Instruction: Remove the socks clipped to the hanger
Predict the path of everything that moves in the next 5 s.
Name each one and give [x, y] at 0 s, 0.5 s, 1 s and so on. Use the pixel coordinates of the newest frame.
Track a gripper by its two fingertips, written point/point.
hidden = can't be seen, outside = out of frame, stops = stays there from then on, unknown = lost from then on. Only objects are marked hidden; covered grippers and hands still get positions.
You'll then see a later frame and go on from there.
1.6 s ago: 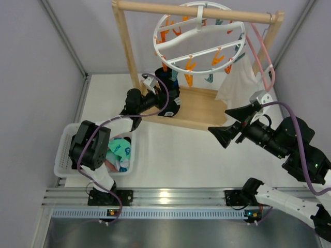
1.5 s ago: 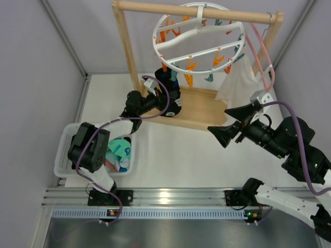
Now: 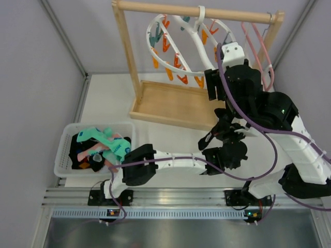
black sock: [217, 126] [219, 124] [220, 123] [221, 123] [221, 123] [218, 124] [178, 130] [137, 137] [110, 143] stops
round white clip hanger: [192, 44] [194, 44] [196, 44] [197, 43] [196, 41] [197, 42] stops
robot's left gripper: [222, 119]/[222, 119] [221, 118]/[221, 118] [222, 117]/[222, 118] [222, 118]/[222, 118] [222, 118]/[222, 118] [218, 124]/[218, 124] [181, 119]/[181, 119] [118, 116]/[118, 116] [92, 131]/[92, 131] [100, 152]/[100, 152] [90, 147]/[96, 134]
robot's right gripper: [211, 82]/[231, 76] [208, 81]/[225, 74] [213, 77]/[227, 72] [213, 79]/[225, 74] [217, 76]/[222, 74] [216, 75]/[221, 73] [203, 88]/[229, 80] [212, 97]/[237, 90] [203, 104]/[227, 96] [207, 117]/[228, 110] [211, 119]/[232, 113]

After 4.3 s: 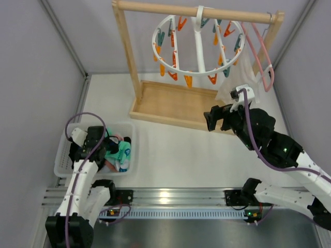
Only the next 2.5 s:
robot's left gripper: [100, 148]/[100, 148] [98, 151]/[99, 147] [76, 144]/[86, 126] [85, 120]/[106, 115] [81, 128]/[104, 127] [83, 131]/[106, 129]
robot's right gripper: [205, 112]/[227, 105] [210, 119]/[231, 113] [216, 114]/[238, 110] [250, 119]/[275, 119] [262, 124]/[289, 124] [258, 126]/[285, 125]

